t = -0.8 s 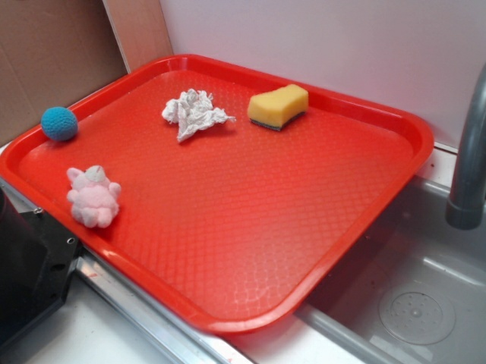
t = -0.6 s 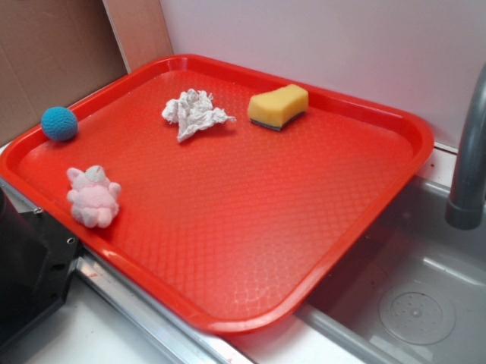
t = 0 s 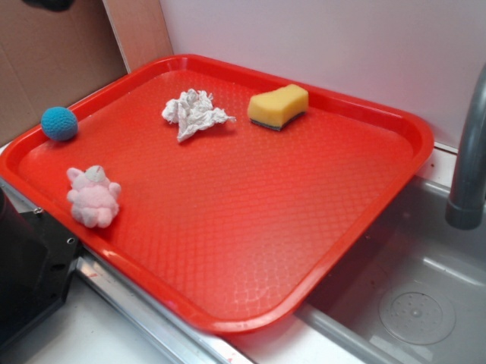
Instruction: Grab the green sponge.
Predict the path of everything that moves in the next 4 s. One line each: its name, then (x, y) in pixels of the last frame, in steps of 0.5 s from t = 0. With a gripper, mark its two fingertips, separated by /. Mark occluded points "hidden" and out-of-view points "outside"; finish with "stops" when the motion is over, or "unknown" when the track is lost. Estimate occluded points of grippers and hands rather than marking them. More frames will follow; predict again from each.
yellow and green sponge: (278, 107) (278, 107) (278, 107) (278, 107) (278, 107) (277, 106) (270, 96) (201, 51) (128, 45)
robot's right gripper: outside/(65, 8) (127, 30)/(173, 34) (202, 60)/(245, 67) (248, 75)/(290, 87) (272, 104)/(311, 119) (278, 112)/(303, 122) (269, 99)/(287, 105) (206, 50)/(224, 52) (135, 51)/(151, 53)

